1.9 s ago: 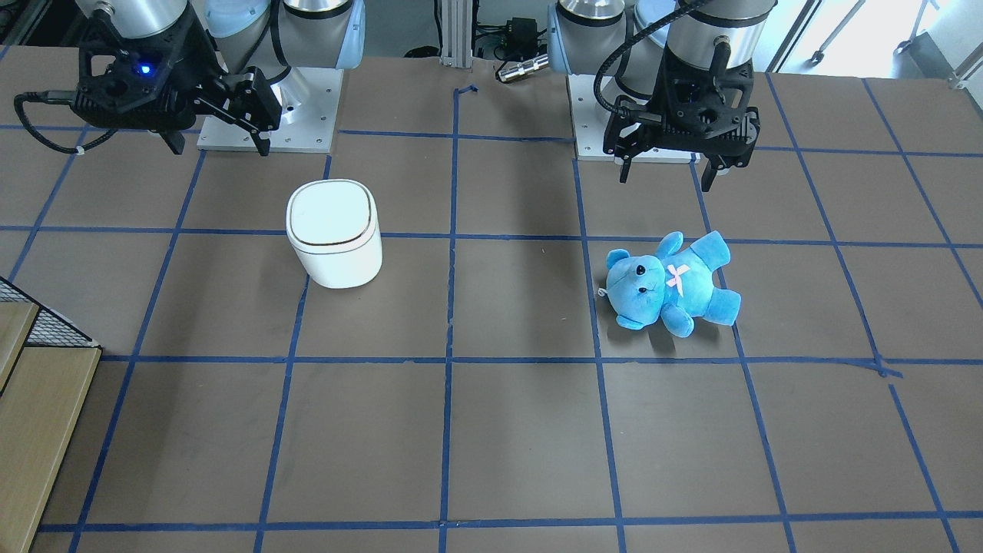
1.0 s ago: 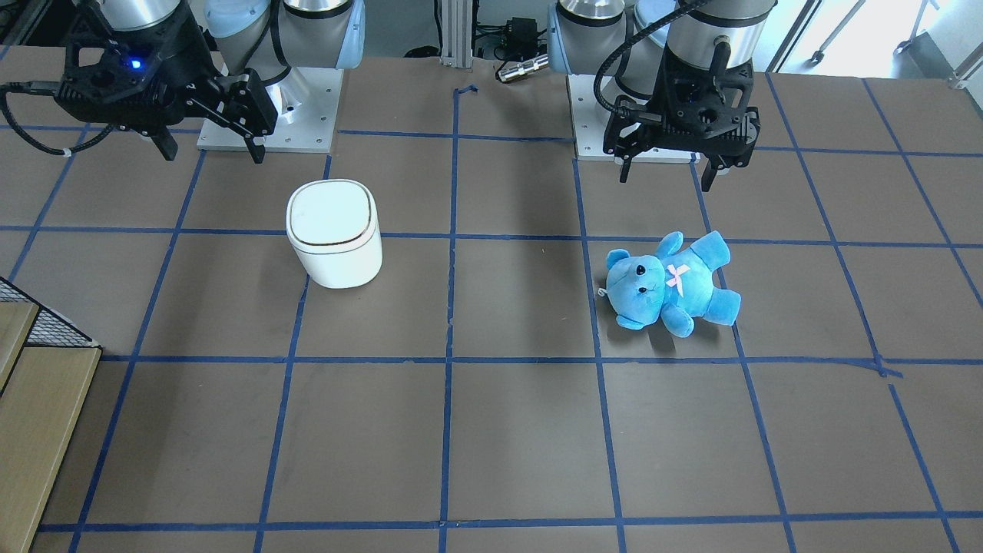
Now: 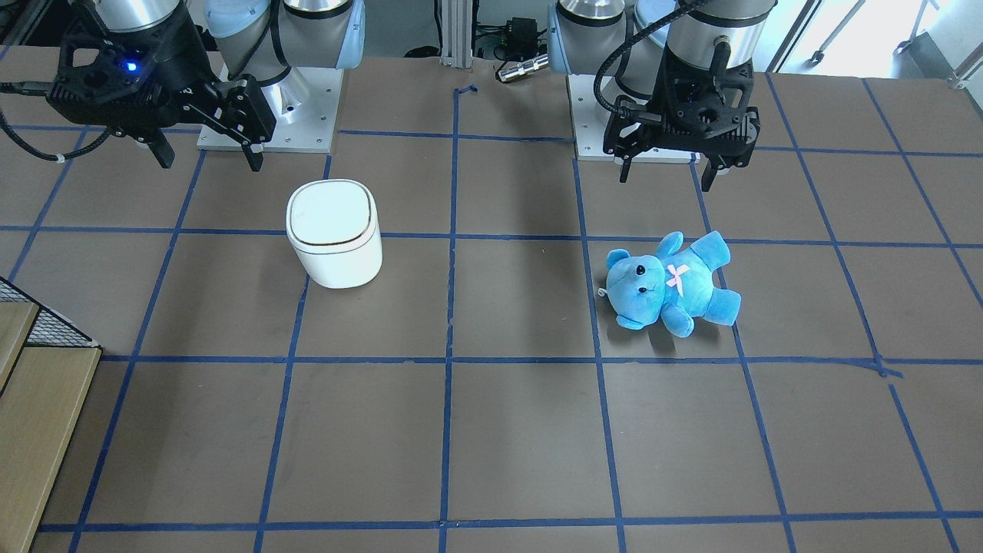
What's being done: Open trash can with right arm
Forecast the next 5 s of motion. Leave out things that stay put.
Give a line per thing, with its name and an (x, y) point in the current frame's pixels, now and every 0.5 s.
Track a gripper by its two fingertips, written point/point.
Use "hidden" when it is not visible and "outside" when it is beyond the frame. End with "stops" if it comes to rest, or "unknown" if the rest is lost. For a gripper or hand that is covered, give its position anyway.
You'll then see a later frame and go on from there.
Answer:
robot's right gripper: (255, 169)/(174, 165) (255, 172)/(173, 168) (253, 174)/(170, 171) (254, 171)/(172, 167) (259, 161)/(180, 156) (262, 151)/(186, 146) (254, 141)/(225, 139) (252, 132)/(252, 132) (277, 159)/(277, 159) (290, 176)/(289, 176) (294, 185)/(294, 185)

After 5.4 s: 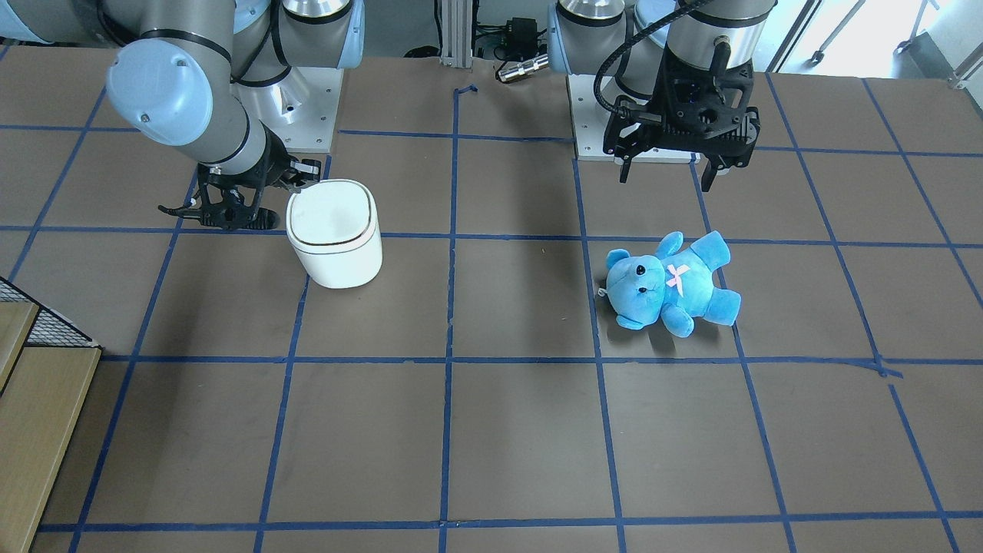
robot's right gripper: (297, 190)/(297, 190) (300, 193)/(300, 193) (302, 197)/(302, 197) (302, 202)/(302, 202) (297, 201)/(297, 201) (284, 189)/(259, 186) (259, 179)/(182, 167) (234, 174)/(151, 160) stops

